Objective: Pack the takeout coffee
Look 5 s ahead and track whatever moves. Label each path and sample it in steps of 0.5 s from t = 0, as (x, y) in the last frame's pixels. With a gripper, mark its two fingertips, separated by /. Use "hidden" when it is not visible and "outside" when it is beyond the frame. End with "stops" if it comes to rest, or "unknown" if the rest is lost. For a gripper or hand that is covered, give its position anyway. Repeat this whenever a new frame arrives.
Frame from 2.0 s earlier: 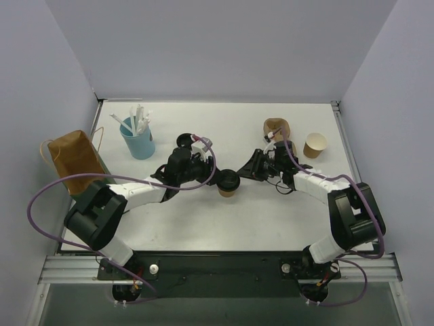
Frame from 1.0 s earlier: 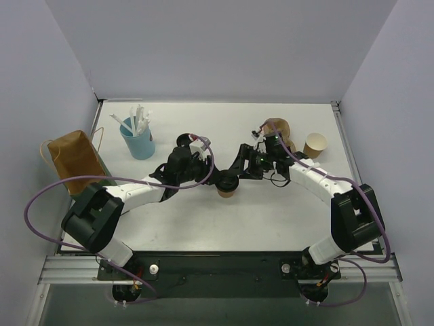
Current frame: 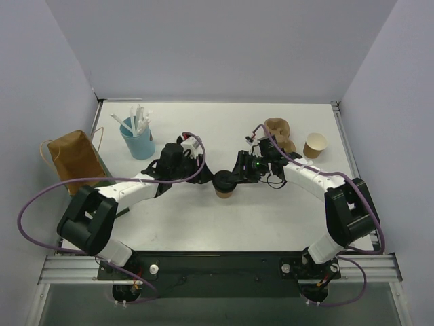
paper coffee cup with black lid: (224, 184) (224, 183) (225, 183) (226, 183) (227, 182) (228, 181) (233, 177) (245, 164) (255, 153) stops
robot's left gripper: (206, 175)/(214, 177) (207, 176)/(214, 177) (208, 176)/(214, 177) (209, 182)/(217, 183) (210, 182)/(217, 183) (205, 177)/(216, 178) (191, 164)/(210, 172) (177, 175)/(196, 187) (169, 170)/(190, 181) (132, 142)/(161, 148) (81, 160)/(108, 156)
robot's right gripper: (229, 180)/(236, 182) (230, 180)/(237, 181) (232, 178)/(238, 180) (232, 178)/(238, 180) (233, 178)/(239, 179) (234, 176)/(240, 178) (237, 172)/(243, 174) (247, 155)/(252, 158) (261, 148)/(268, 153) (262, 139)/(274, 147) (261, 142)/(274, 149)

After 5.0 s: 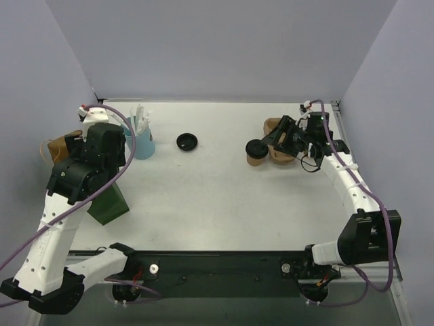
green paper bag with handles: (87, 176) (87, 176) (87, 176) (89, 176) (124, 176) (175, 178) (196, 188) (206, 198) (207, 204) (206, 203) (204, 202)
robot's left gripper: (82, 158)/(109, 154) (89, 170)/(108, 167) (93, 168)/(106, 165) (93, 161)/(101, 159) (117, 159)/(117, 159) (159, 182)/(159, 182) (179, 172)/(179, 172) (183, 188)/(187, 203) (159, 162)/(174, 178) (162, 167)/(173, 175) (171, 172)/(171, 172)
robot's right gripper: (262, 141)/(274, 148) (256, 149)/(268, 154) (257, 148)/(270, 153) (257, 150)/(270, 155) (259, 149)/(272, 155) (261, 148)/(274, 153) (261, 163)/(274, 166) (262, 168)/(275, 171) (259, 174)/(272, 177) stops

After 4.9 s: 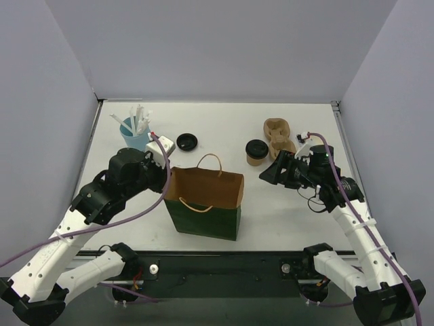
green paper bag with handles: (205, 202) (201, 199) (200, 191) (201, 192) (195, 197) (200, 203) (203, 202) (200, 203) (197, 195) stops
robot's left gripper: (168, 171)/(171, 172) (167, 167)/(167, 167) (161, 163)/(163, 163) (145, 155)/(168, 161) (142, 177)/(165, 184) (141, 173)/(164, 181) (143, 162)/(166, 171) (160, 165)/(174, 172) (165, 164)/(165, 164) (162, 165)/(162, 165) (155, 166)/(166, 167)
robot's right gripper: (261, 176)/(274, 178) (263, 173)/(277, 176) (269, 165)/(284, 168) (280, 139)/(297, 143) (280, 138)/(295, 140) (277, 136)/(292, 137) (277, 136)/(292, 137) (276, 137)/(291, 137) (276, 137)/(291, 137) (273, 137)/(288, 137) (274, 138)/(287, 138)

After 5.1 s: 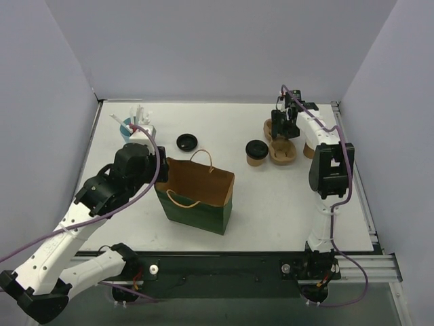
brown cardboard cup carrier: (280, 141) (281, 140) (281, 137) (277, 129) (245, 130) (214, 134) (191, 150) (186, 158) (190, 171) (196, 180) (202, 178)
robot's left gripper: (149, 165)/(167, 166) (135, 161)/(157, 162) (132, 162)/(155, 163) (134, 165)/(157, 167) (138, 168)/(160, 171) (145, 173)/(163, 176) (147, 177)/(163, 179) (150, 179)/(161, 180) (157, 177)/(159, 177) stops
robot's right gripper: (274, 138)/(287, 138) (277, 139)/(285, 139) (278, 136)/(286, 136) (283, 122)/(292, 122) (256, 108)/(265, 105) (215, 136)/(221, 130) (194, 151)/(197, 144) (186, 159)/(190, 153) (188, 174)/(193, 166) (194, 185)/(199, 176) (198, 183)/(204, 174)

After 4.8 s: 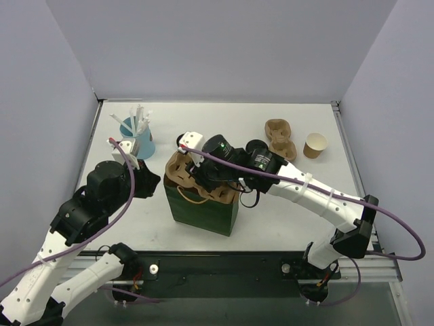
brown cardboard cup carrier: (201, 178) (203, 179) (204, 180) (204, 181) (205, 184) (205, 189) (205, 194) (205, 199) (206, 204) stops
robot's left gripper: (156, 176)/(159, 177) (153, 175)/(160, 176) (156, 174)/(165, 175) (164, 170)/(172, 171) (165, 171)/(170, 172) (163, 171)/(169, 172) (159, 171)/(167, 172) (134, 169)/(149, 169) (144, 167)/(161, 169) (158, 165)/(173, 169) (160, 152)/(177, 157)
robot's right gripper: (197, 181)/(203, 172) (200, 185)/(206, 176) (202, 187)/(208, 178) (202, 187)/(208, 178) (203, 189)/(209, 180) (204, 197)/(209, 189) (204, 197)/(209, 189) (202, 202)/(212, 188) (202, 188)/(215, 173) (198, 172)/(213, 158) (214, 170)/(231, 159)

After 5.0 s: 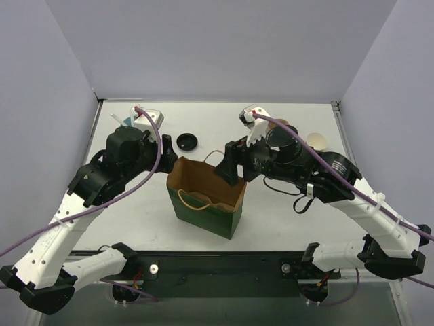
green paper bag with handles: (206, 197) (206, 197) (204, 194) (202, 189) (200, 184) (199, 181) (196, 180) (195, 182) (195, 189) stops
brown cardboard cup carrier: (207, 206) (207, 206) (205, 204) hidden hidden hidden hidden (199, 187) (199, 187) (200, 189) (201, 191)
robot's left gripper: (159, 152)/(176, 156) (160, 161)/(177, 165) (171, 173)/(171, 173) (164, 170)/(164, 170) (152, 163)/(165, 164) (154, 163)/(162, 163) (163, 157)/(163, 157) (162, 165)/(162, 165) (162, 167)/(162, 167) (163, 173)/(163, 173) (163, 176)/(163, 176)
robot's right gripper: (215, 169)/(232, 158) (242, 176)/(260, 176) (239, 184)/(243, 184) (229, 168)/(233, 168) (228, 158)/(231, 158) (228, 162)/(231, 161) (223, 155)/(238, 154) (244, 136)/(266, 137) (248, 148)/(270, 148) (251, 150)/(272, 148) (249, 148)/(269, 145)

